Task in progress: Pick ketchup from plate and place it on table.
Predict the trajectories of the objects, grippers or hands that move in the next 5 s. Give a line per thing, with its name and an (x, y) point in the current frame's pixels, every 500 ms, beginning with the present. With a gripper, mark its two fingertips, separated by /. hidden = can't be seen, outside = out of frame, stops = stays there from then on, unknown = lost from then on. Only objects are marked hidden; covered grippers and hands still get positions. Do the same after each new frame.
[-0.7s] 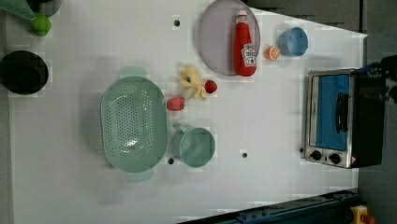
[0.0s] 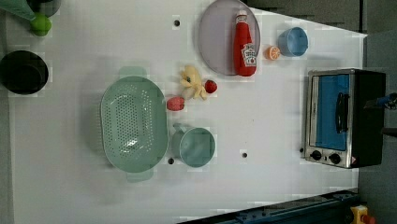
red ketchup bottle: (244, 45) (244, 45) (244, 45) (244, 45) (244, 45) (244, 44) (245, 42) (247, 39) (256, 42) (306, 52) (346, 67)
black robot gripper: (364, 105)/(381, 131) (329, 88)/(346, 112) (299, 78)/(318, 96) (276, 71)/(297, 82) (259, 60)/(279, 68) (240, 60)/(260, 65) (233, 54)/(249, 58) (233, 47)/(247, 51) (243, 50)/(256, 54) (291, 58)/(304, 62) (329, 72)/(342, 77)

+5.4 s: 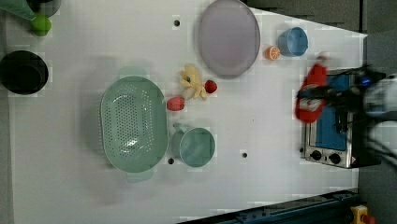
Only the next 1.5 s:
red ketchup bottle: (312, 90) (269, 120) (261, 113) (260, 113)
black robot gripper: (297, 94)/(310, 100) (257, 124)/(270, 127) (255, 113)/(273, 121) (288, 83)/(307, 93)

